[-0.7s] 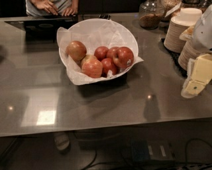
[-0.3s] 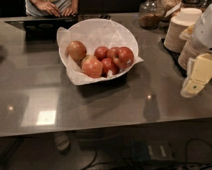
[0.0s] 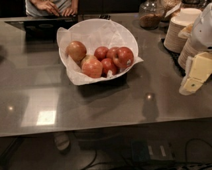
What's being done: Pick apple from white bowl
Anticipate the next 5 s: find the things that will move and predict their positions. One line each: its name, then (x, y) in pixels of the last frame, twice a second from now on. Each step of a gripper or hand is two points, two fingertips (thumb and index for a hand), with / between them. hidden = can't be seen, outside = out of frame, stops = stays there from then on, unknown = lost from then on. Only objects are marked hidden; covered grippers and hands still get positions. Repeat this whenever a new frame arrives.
robot gripper: (183, 92)/(179, 35) (173, 89)/(168, 35) (161, 87)/(157, 34) (148, 85)/(144, 32) (136, 80)/(133, 32) (127, 75)/(125, 33) (124, 72)/(123, 36) (122, 69)/(121, 40) (120, 69)/(120, 42) (118, 70)/(118, 45) (117, 69)/(118, 46)
hand on the left: (59, 12)/(59, 16) (59, 10)/(60, 15) (59, 11)/(59, 15) (58, 11)/(58, 16) (59, 12)/(58, 16) (54, 10)/(54, 15) (38, 13)/(35, 17) (28, 19)/(21, 20) (28, 19)/(21, 20) (27, 19)/(20, 20) (26, 19)/(18, 20)
hand on the right: (62, 15)/(65, 16) (62, 15)/(65, 16) (62, 15)/(65, 16) (62, 15)/(65, 16) (62, 15)/(65, 16) (68, 11)/(71, 15) (78, 14)/(82, 16) (83, 19)/(87, 19) (82, 19)/(87, 19) (82, 19)/(87, 19) (80, 20)/(85, 20)

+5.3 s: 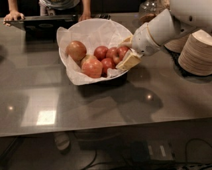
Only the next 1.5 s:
red apple with sticker: (123, 56) (122, 55) (120, 51) (119, 48)
robot gripper: (117, 67)/(118, 47) (116, 67)/(117, 46) (115, 64)/(114, 42) (114, 61)/(112, 39)

